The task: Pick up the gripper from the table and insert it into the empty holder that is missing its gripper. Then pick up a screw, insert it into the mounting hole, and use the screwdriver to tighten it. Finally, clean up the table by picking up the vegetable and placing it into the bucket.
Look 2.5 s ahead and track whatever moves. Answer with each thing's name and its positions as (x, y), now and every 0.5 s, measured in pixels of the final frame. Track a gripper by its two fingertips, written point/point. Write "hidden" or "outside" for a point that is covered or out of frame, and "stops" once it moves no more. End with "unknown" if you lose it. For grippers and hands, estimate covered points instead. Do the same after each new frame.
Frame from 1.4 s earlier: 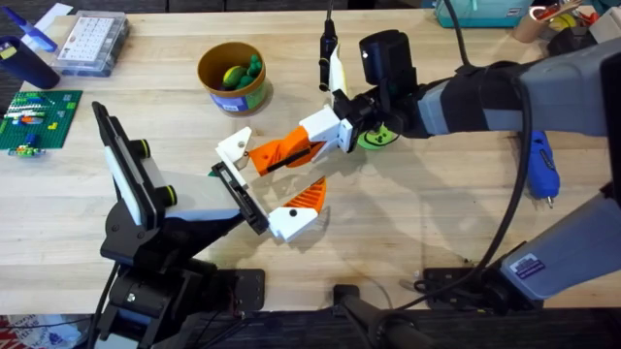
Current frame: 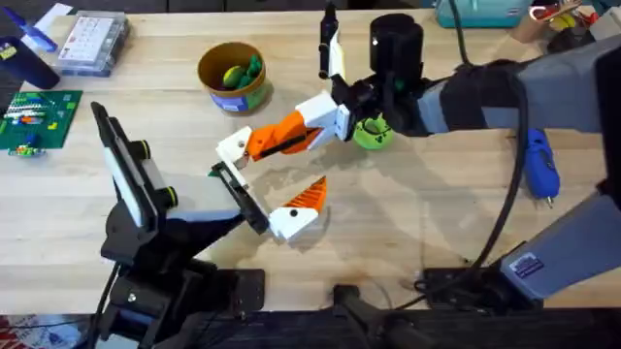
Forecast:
orange gripper finger: (269, 139) (256, 143) (248, 139) stops
left gripper: (326, 175)/(251, 128) (324, 173)/(249, 127) (317, 164)/(239, 124) stops
right gripper: (262, 158)/(259, 150) (247, 162)/(243, 155) (238, 160)/(234, 153) stops

